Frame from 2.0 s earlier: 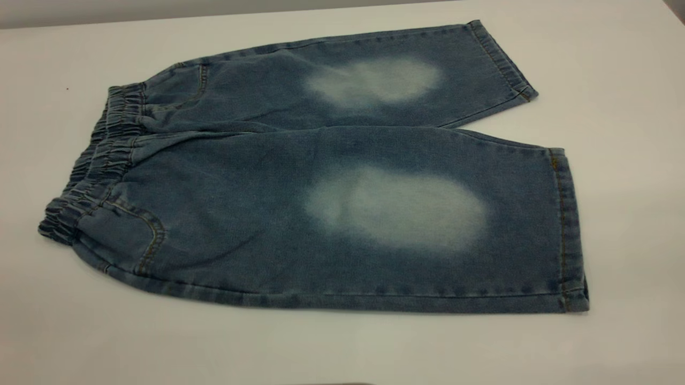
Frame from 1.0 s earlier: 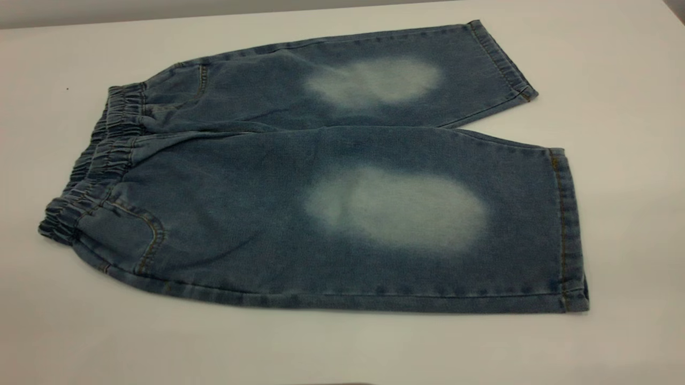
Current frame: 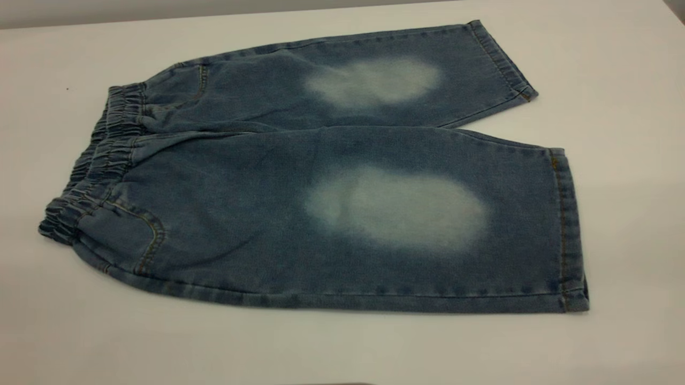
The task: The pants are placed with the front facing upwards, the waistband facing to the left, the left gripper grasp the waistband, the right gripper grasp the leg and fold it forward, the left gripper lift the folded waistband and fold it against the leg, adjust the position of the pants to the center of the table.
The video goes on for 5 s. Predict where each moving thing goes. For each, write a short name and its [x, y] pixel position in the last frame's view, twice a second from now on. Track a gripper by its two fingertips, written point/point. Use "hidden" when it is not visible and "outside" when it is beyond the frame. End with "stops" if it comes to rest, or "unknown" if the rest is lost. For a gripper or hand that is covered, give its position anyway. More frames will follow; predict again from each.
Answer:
left gripper: outside outside outside [56, 192]/[63, 187] [66, 214]/[76, 209] [73, 237]/[89, 233] [65, 235]/[75, 231] [61, 177]/[70, 172] [60, 166]/[70, 160] stops
right gripper: outside outside outside outside outside outside outside [681, 145]/[668, 120] [563, 264]/[546, 241] [540, 345]/[524, 320] [503, 363]/[489, 335]

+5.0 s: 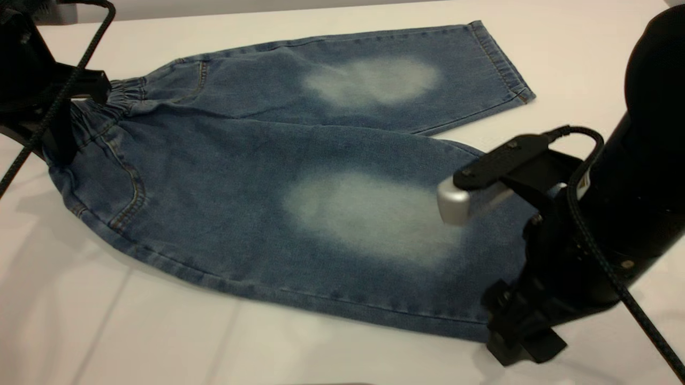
blue denim pants: [314, 178] [313, 176] [308, 159] [299, 120] [307, 103] [310, 78] [311, 72] [308, 72] stops
left gripper: [60, 166]/[70, 160] [60, 166]/[70, 160] [60, 151]/[70, 146] [62, 116]/[72, 109] [111, 71]/[121, 64] [152, 28]/[160, 23] [121, 59]/[166, 39] [104, 70]/[159, 43] [98, 68]/[148, 39] [94, 66]/[142, 36] outside
right gripper: [503, 363]/[489, 335] [495, 345]/[480, 322] [495, 268]/[483, 250] [515, 124]/[505, 109] [492, 51]/[483, 39] [492, 11]/[482, 4] [510, 6]/[498, 0] [517, 5]/[493, 2] [519, 2]/[477, 6] [520, 1]/[469, 7] outside

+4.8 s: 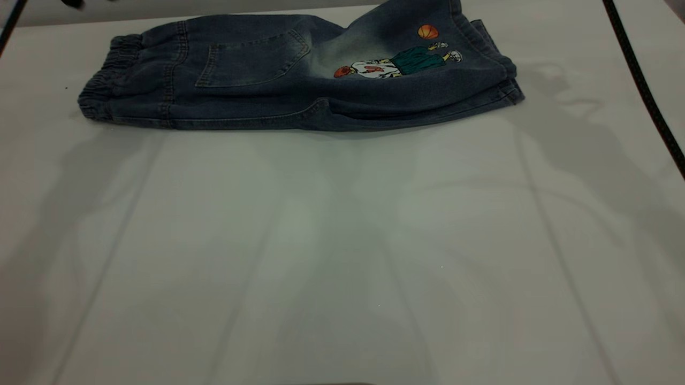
blue denim pants: [303, 72] [303, 72] [303, 72] [303, 72] [316, 68] [325, 66] [311, 67] [293, 70] [287, 71] [290, 78] [298, 88]
left gripper: outside outside outside [82, 86]/[113, 71] [112, 81]/[128, 71] [131, 63]/[137, 57] [109, 36]/[115, 30] [85, 26]/[92, 19] outside outside outside
right gripper: outside outside outside [414, 15]/[351, 28] outside outside outside [330, 40]/[287, 44] [282, 102]/[259, 80] [292, 91]/[265, 78] [340, 33]/[292, 50]

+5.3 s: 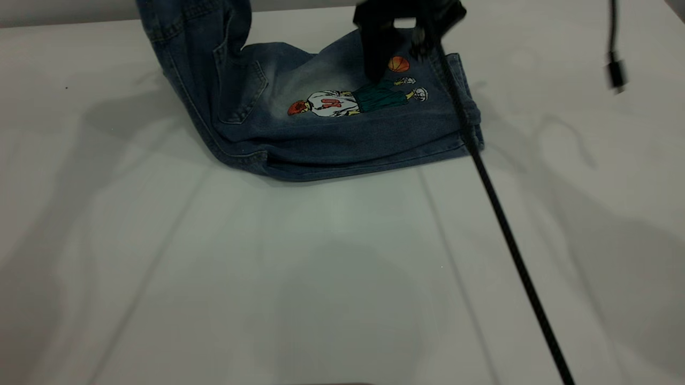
blue denim pants: [302, 88] [319, 88] [326, 88] [332, 90] [344, 96] [351, 102] [351, 102] [354, 103] [367, 110] [378, 119] [378, 119]
left gripper: outside outside outside outside outside [426, 5]/[467, 21] outside [306, 78]/[352, 97] [326, 96]/[369, 116] [331, 94]/[374, 118] outside
right gripper: [421, 58]/[374, 81] [424, 97]/[379, 114] [420, 103]/[371, 120] [457, 22]/[407, 36] outside outside outside outside outside outside outside

